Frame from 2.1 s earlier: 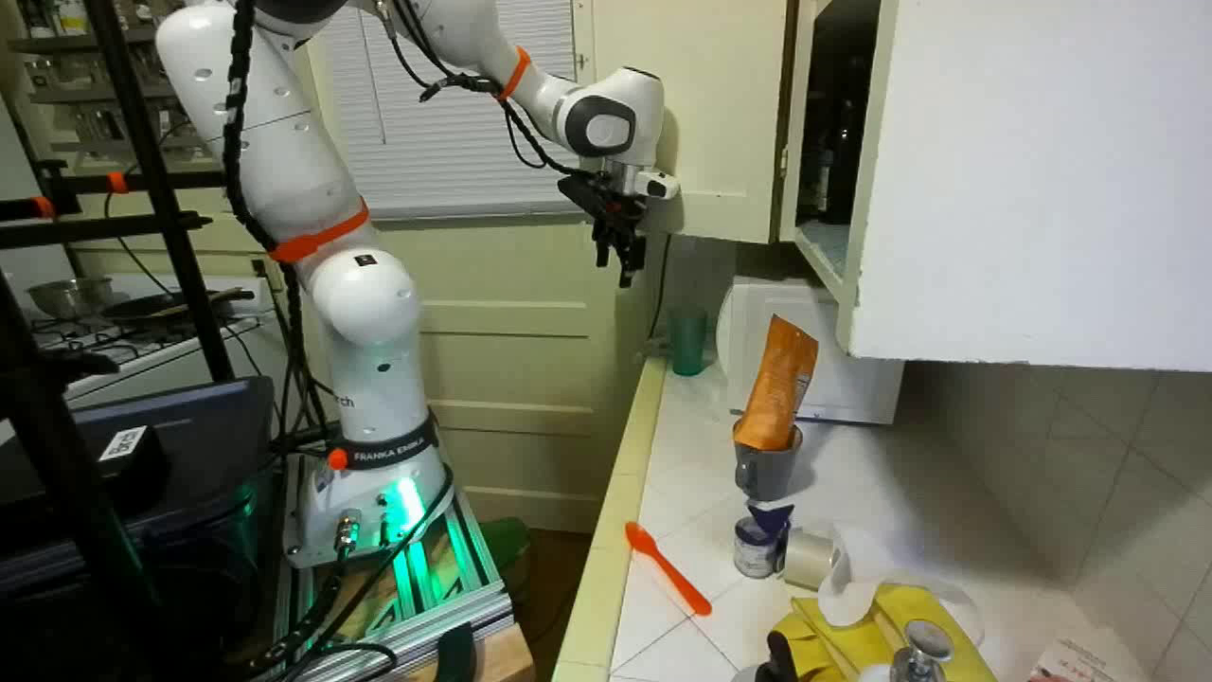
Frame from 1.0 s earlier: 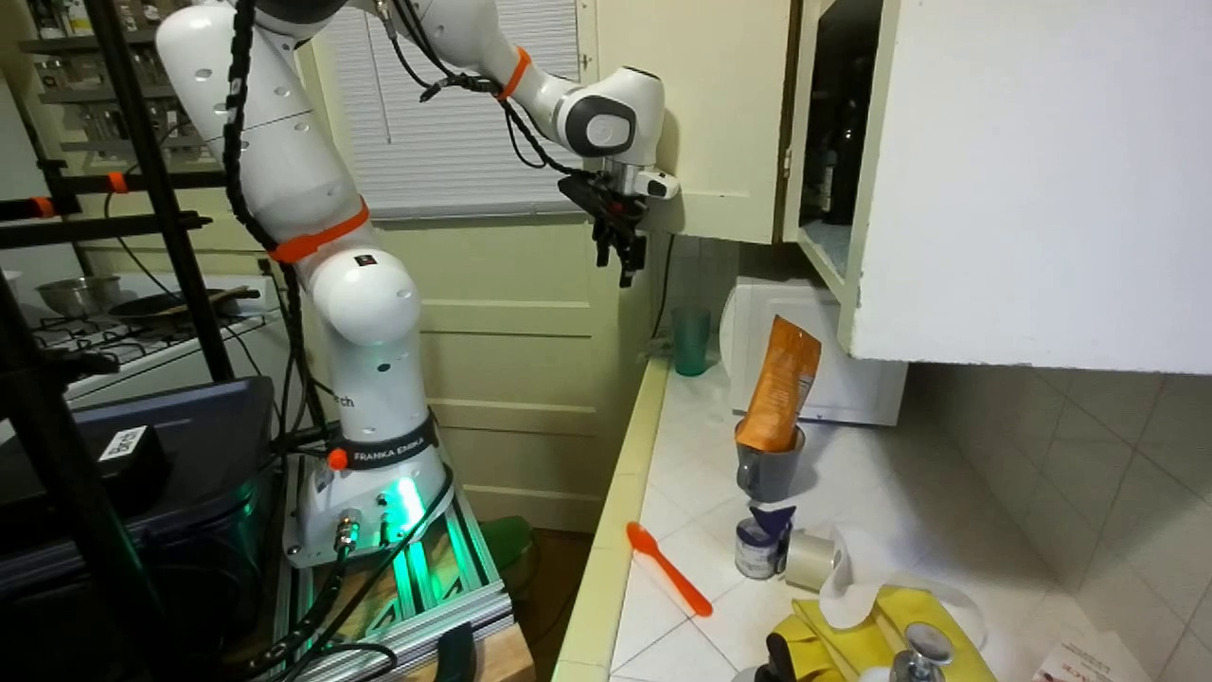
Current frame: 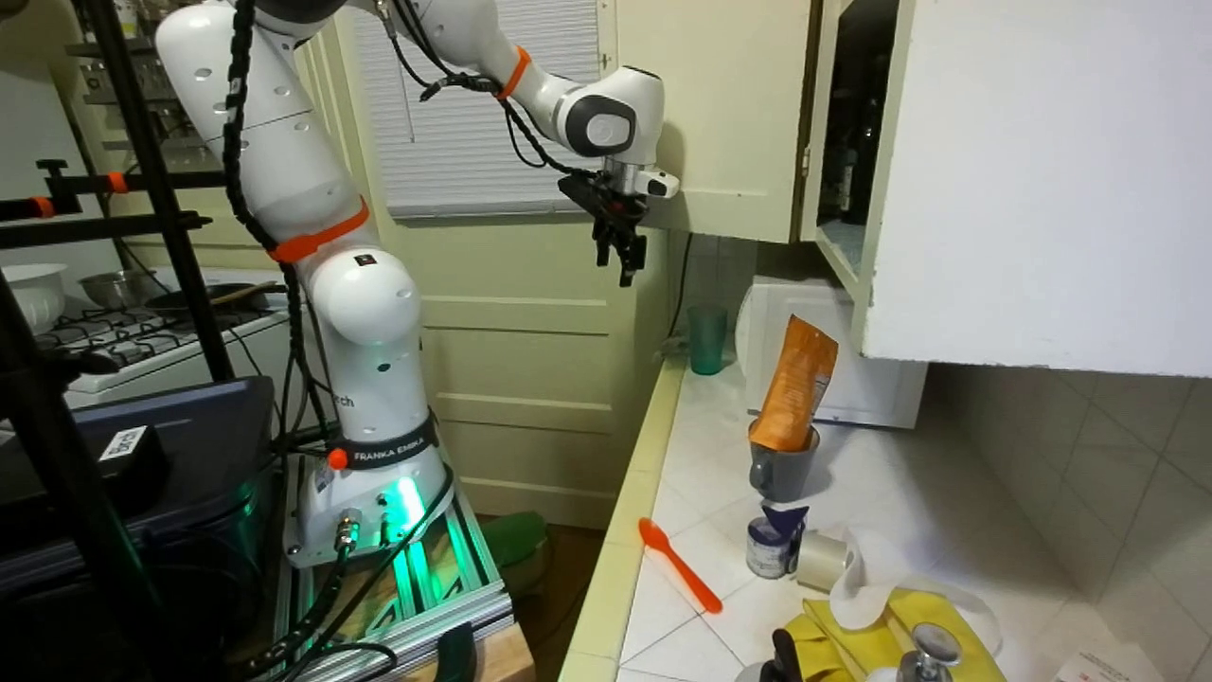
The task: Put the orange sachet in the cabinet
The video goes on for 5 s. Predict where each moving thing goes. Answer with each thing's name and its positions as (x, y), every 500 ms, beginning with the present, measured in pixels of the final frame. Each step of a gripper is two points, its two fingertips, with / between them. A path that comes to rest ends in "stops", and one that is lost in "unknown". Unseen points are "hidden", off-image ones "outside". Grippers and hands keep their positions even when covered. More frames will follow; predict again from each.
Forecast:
gripper: (625, 287)/(603, 268) (625, 287)/(603, 268) (625, 287)/(603, 268) (625, 287)/(603, 268) (625, 287)/(603, 268) (621, 296)/(604, 276) (619, 306)/(606, 288) (636, 308)/(621, 295) (654, 312)/(635, 304) (717, 322)/(688, 315) (728, 325)/(698, 317)

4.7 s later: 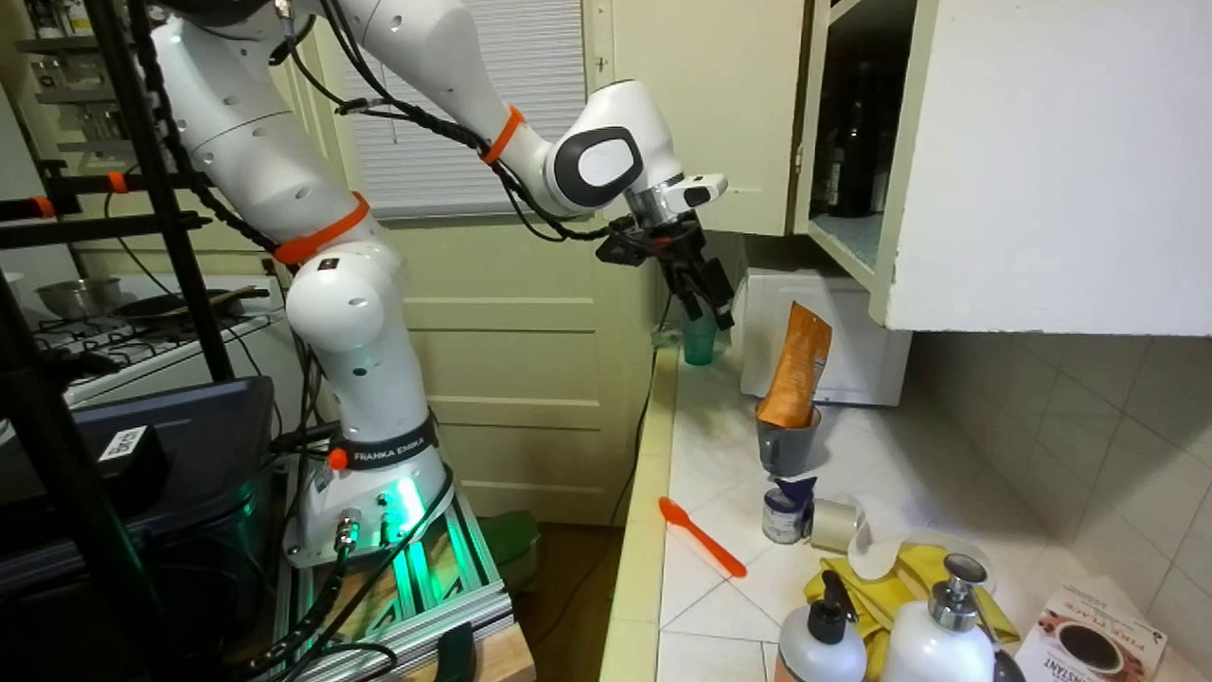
orange sachet: (795, 366) (795, 366) (795, 366) (795, 366) (797, 367) (799, 361) (785, 347) (763, 331) (767, 299) (773, 251) (782, 208)
gripper: (728, 327)/(698, 320) (735, 327)/(706, 321) (781, 335)/(749, 330) (800, 347)/(768, 334) (811, 348)/(795, 340) (797, 340)/(797, 340) (801, 313)/(801, 313) (757, 310)/(757, 309) (763, 278)/(763, 278) (770, 227)/(770, 227) (772, 185)/(771, 185)

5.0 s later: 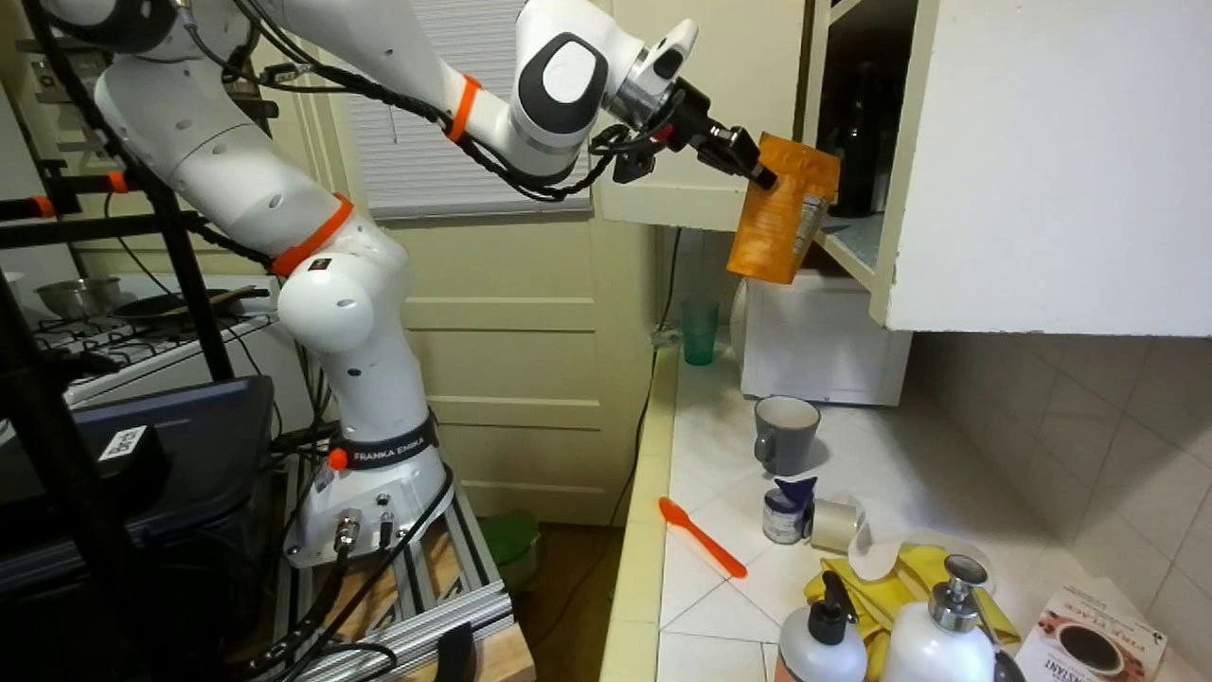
orange sachet: (782, 208) (808, 173) (834, 137) (845, 144) (853, 157) (862, 168) stops
gripper: (772, 185)/(771, 185) (786, 140)/(785, 140) (811, 103)/(811, 103) (847, 129)/(846, 129) (852, 141)/(852, 142) (841, 145)/(840, 145) (840, 142)/(840, 142) (858, 136)/(858, 136) (888, 134)/(879, 134) (891, 125)/(861, 127) (897, 124)/(860, 128)

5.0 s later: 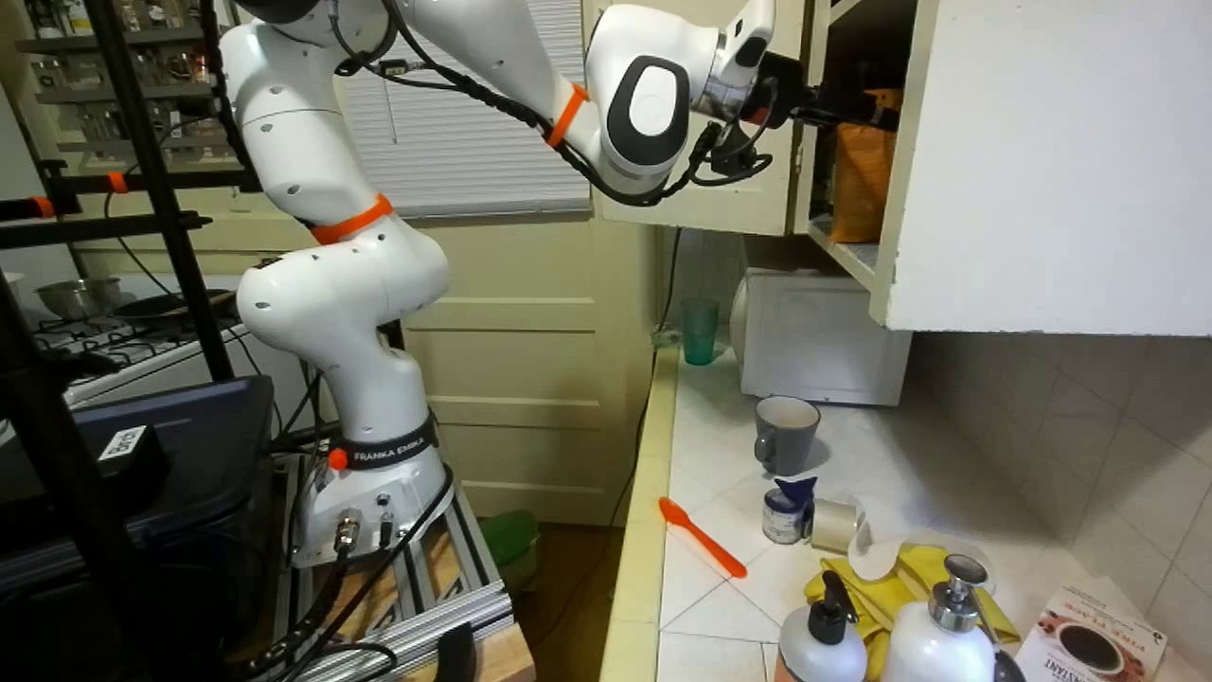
orange sachet: (869, 167) (869, 174) (869, 176) (871, 178) (870, 176) (863, 172) (845, 166) (825, 163) (802, 161) (779, 163) (758, 169)
blue and white coffee bag: hidden hidden hidden hidden hidden hidden (897, 170) (877, 169) (854, 169) (828, 170) (807, 174)
gripper: (897, 124)/(860, 128) (914, 114)/(875, 124) (932, 118)/(889, 129) (938, 125)/(902, 135) (934, 131)/(924, 134) (925, 131)/(919, 133) (886, 130)/(881, 132) (870, 133)/(865, 134) (843, 134)/(839, 135) (816, 136)/(812, 136) (792, 144)/(789, 144)

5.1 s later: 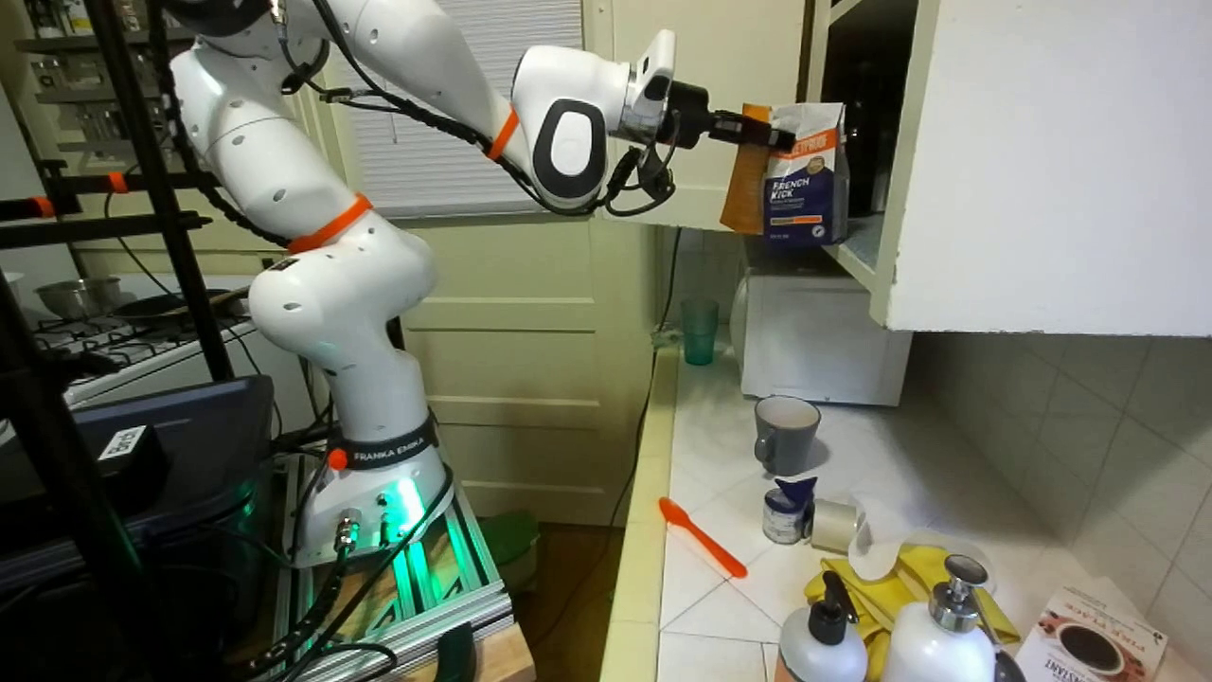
orange sachet: (756, 170) (750, 169) (739, 180) (726, 192) (716, 209) (711, 232) (707, 254) (711, 267) (712, 285) stops
blue and white coffee bag: (805, 174) (800, 174) (789, 185) (774, 202) (756, 228) (749, 252) (748, 273) (756, 287) (759, 306) stops
gripper: (791, 144)/(788, 144) (785, 142)/(783, 142) (773, 152)/(770, 152) (762, 170)/(759, 169) (755, 191)/(753, 190) (750, 220)/(747, 219) (746, 242)/(743, 240) (754, 254)/(750, 252) (757, 277)/(753, 275) (755, 282)/(752, 280) (751, 273)/(748, 271)

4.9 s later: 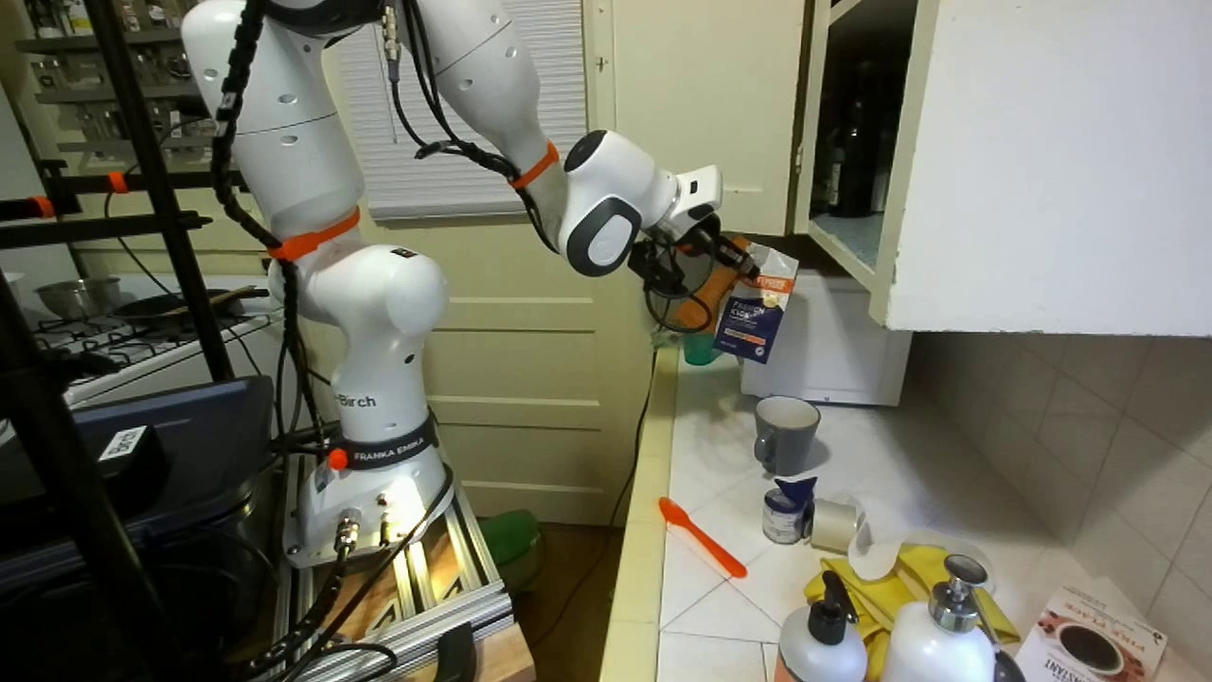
orange sachet: (708, 288) (703, 299) (704, 314) (707, 329) (710, 340) (704, 362) (691, 374) stops
blue and white coffee bag: (756, 303) (750, 312) (749, 330) (748, 347) (751, 359) (745, 385) (741, 397) stops
gripper: (753, 274)/(750, 272) (747, 282)/(743, 280) (746, 300)/(743, 298) (747, 317)/(744, 314) (749, 329)/(745, 326) (749, 340)/(746, 337) (765, 341)/(745, 325) (775, 332)/(742, 308) (785, 323)/(751, 300) (778, 313)/(746, 290) (763, 312)/(733, 290)

